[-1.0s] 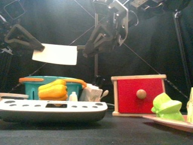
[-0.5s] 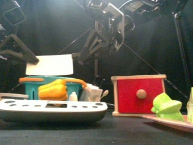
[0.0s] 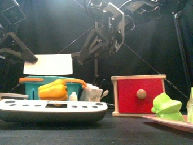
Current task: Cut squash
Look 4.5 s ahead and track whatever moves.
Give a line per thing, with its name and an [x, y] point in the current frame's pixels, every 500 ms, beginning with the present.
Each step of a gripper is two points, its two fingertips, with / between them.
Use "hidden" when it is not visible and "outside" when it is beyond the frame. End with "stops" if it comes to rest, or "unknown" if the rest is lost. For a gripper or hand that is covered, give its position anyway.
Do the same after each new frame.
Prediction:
toy cleaver with white blade: [52, 64] [51, 66] [51, 68] [50, 69] [52, 77] [52, 78] [55, 79] [57, 81] [58, 84] [59, 87]
yellow toy squash: [53, 91] [53, 91] [53, 91] [53, 91] [54, 91] [55, 92] [57, 92] [60, 93] [59, 93] [52, 94]
left gripper: [36, 61]/[35, 60] [36, 62]/[35, 61] [36, 64]/[35, 63] [36, 65]/[34, 64] [36, 76]/[35, 75] [38, 77]/[37, 76] [42, 78]/[41, 77] [46, 79]/[45, 78] [47, 85]/[46, 83] [48, 86]/[47, 85]
right gripper: [80, 63]/[78, 60] [80, 66]/[78, 62] [80, 67]/[78, 63] [80, 69]/[78, 65] [80, 74]/[78, 71] [80, 75]/[78, 72] [82, 78]/[81, 75] [84, 80]/[83, 78] [84, 81]/[83, 79] [85, 85]/[84, 82]

